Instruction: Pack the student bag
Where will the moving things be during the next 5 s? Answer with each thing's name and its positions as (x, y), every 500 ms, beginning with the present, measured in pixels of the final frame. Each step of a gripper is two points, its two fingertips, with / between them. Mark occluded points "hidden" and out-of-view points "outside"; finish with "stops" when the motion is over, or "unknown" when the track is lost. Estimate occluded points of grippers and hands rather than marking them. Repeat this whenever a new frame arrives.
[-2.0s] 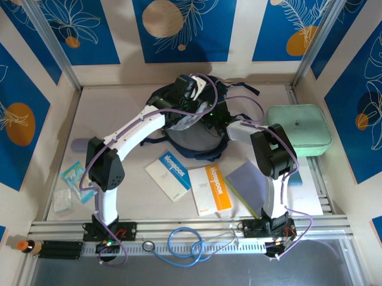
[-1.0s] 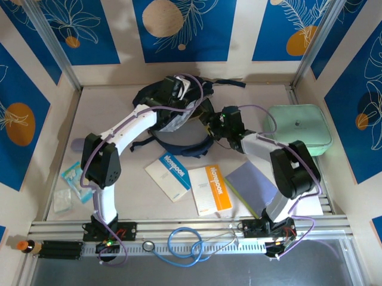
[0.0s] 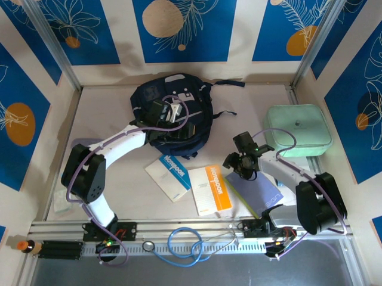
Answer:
purple notebook with green spine: (254, 189) (248, 174) (245, 163) (244, 157) (242, 158) (240, 160) (239, 160) (239, 158) (238, 155) (226, 141) (212, 125)
robot's left gripper: (173, 127)/(191, 130) (178, 126)/(195, 127) (198, 134)/(215, 132) (217, 151)/(231, 147) (219, 153)/(230, 150) (219, 155)/(227, 153) (220, 155)/(228, 152) (222, 152)/(229, 150) (227, 148)/(232, 146) (227, 148)/(228, 148) (208, 126)/(208, 126)
robot's right gripper: (229, 166)/(241, 173) (231, 149)/(240, 158) (235, 129)/(243, 137) (247, 144)/(256, 151) (245, 153)/(254, 162) (244, 152)/(250, 163) (244, 152)/(250, 162) (244, 152)/(250, 162) (242, 151)/(248, 160) (241, 150)/(247, 160) (236, 131)/(243, 143)

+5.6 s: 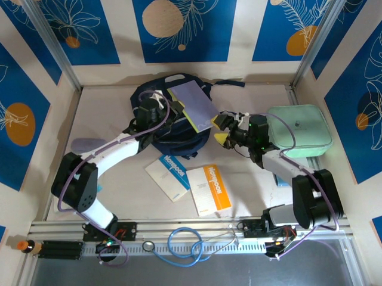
purple notebook with green spine: (194, 106) (192, 103) (200, 104) (209, 107) (217, 109) (224, 112) (231, 114) (230, 124) (216, 126) (199, 118) (184, 113)
robot's left gripper: (183, 106)/(183, 106) (182, 103)/(183, 102) (181, 107)/(181, 107) (172, 111)/(186, 108) (177, 117)/(191, 126) (179, 127)/(186, 134) (182, 127)/(182, 128) (176, 107)/(176, 107) (177, 102)/(177, 102) (178, 100)/(179, 100) (178, 100)/(178, 100)
robot's right gripper: (212, 121)/(216, 134) (203, 115)/(203, 124) (206, 117)/(206, 118) (214, 120)/(215, 120) (230, 112)/(230, 113) (238, 120)/(238, 121) (238, 122)/(238, 122) (248, 125)/(248, 125) (222, 133)/(222, 133) (204, 119)/(204, 119) (192, 121)/(192, 121)

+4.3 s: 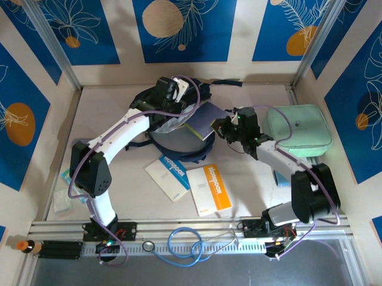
purple notebook with green spine: (206, 120) (188, 115) (178, 111) (179, 111) (180, 111) hidden hidden hidden hidden hidden hidden
orange and white notebook: (209, 189) (209, 189) (209, 189) (209, 189) (209, 189) (209, 189) (209, 189) (210, 187) (218, 177) (225, 166) (225, 166)
robot's left gripper: (178, 102)/(178, 102) (178, 100)/(178, 100) (178, 99)/(178, 100) (178, 99)/(179, 99) (178, 97)/(178, 97) (171, 109)/(171, 109) (164, 117)/(182, 121) (161, 115)/(180, 117) (170, 113)/(187, 116) (195, 128)/(209, 129) (210, 149)/(221, 148)
robot's right gripper: (212, 125)/(212, 125) (195, 120)/(195, 121) (188, 116)/(189, 116) (184, 114)/(187, 119) (185, 115)/(191, 126) (197, 127)/(207, 135) (202, 164)/(215, 166) (201, 171)/(213, 174) (210, 164)/(222, 169) (224, 149)/(235, 154) (230, 150)/(240, 156)

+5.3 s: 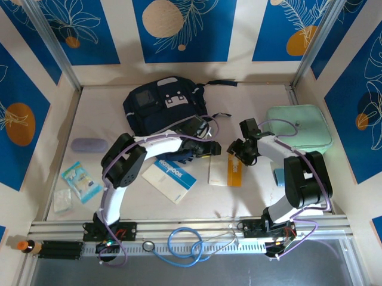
orange and white notebook: (225, 165) (225, 165) (225, 165) (227, 165) (227, 163) (219, 150) (207, 133) (191, 108) (185, 97) (184, 103) (195, 105)
robot's left gripper: (210, 155)/(219, 154) (209, 157)/(217, 156) (210, 157)/(217, 156) (213, 157)/(218, 156) (218, 152)/(221, 152) (216, 151)/(216, 151) (193, 116)/(194, 115) (178, 104)/(178, 104) (175, 93)/(175, 93) (172, 101)/(172, 101) (172, 109)/(172, 109)
robot's right gripper: (232, 153)/(241, 160) (232, 154)/(241, 161) (232, 155)/(240, 161) (233, 155)/(242, 161) (231, 154)/(239, 160) (230, 152)/(239, 159) (224, 132)/(234, 143) (206, 121)/(210, 132) (195, 114)/(198, 125) (197, 106)/(199, 115) (198, 111)/(199, 113)

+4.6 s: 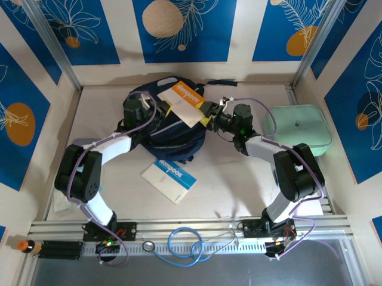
navy backpack: (168, 117) (168, 117) (168, 117) (168, 117) (168, 117) (168, 117) (167, 118) (168, 120) (170, 123) (172, 124) (175, 124)
orange and white notebook: (184, 104) (198, 106) (212, 107) (227, 115) (229, 119) (229, 122) (231, 124) (227, 127) (205, 133) (189, 119) (178, 116)
robot's left gripper: (170, 105)/(171, 104) (172, 111)/(173, 108) (162, 119)/(179, 117) (175, 130)/(189, 140) (174, 130)/(183, 137) (173, 131)/(178, 134) (174, 132)/(175, 133) (173, 111)/(173, 111) (178, 109)/(178, 109) (179, 108)/(180, 108) (181, 106)/(181, 106)
robot's right gripper: (197, 106)/(199, 114) (199, 114)/(199, 114) (216, 113)/(216, 113) (235, 122)/(235, 122) (235, 126)/(235, 127) (235, 127)/(235, 127) (237, 129)/(237, 130) (235, 136)/(235, 137) (212, 140)/(212, 140) (196, 123)/(197, 123) (189, 123)/(189, 124)

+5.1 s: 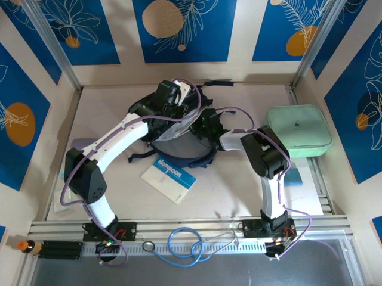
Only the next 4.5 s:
navy backpack: (175, 124) (175, 124) (175, 124) (175, 124) (175, 124) (171, 121) (166, 117) stops
orange and white notebook: (178, 116) (180, 117) (184, 120) (184, 120) (180, 117) hidden hidden hidden hidden hidden
blue and white notebook: (168, 178) (168, 178) (168, 178) (168, 178) (168, 178) (168, 178) (168, 178) (168, 178) (174, 180) (200, 176)
robot's left gripper: (181, 106)/(181, 106) (181, 105)/(182, 105) (181, 105)/(181, 105) (181, 105)/(181, 105) (181, 105)/(181, 105) (176, 107)/(176, 107) (163, 114)/(178, 117) (148, 112)/(167, 110) (143, 114)/(163, 111) (145, 115)/(164, 111)
robot's right gripper: (187, 122)/(188, 123) (186, 117)/(191, 125) (193, 125)/(199, 132) (198, 134)/(199, 135) (187, 122)/(191, 126) (198, 130)/(205, 137) (200, 153)/(215, 155) (178, 173)/(193, 166) (177, 173)/(191, 165) (209, 171)/(225, 170)

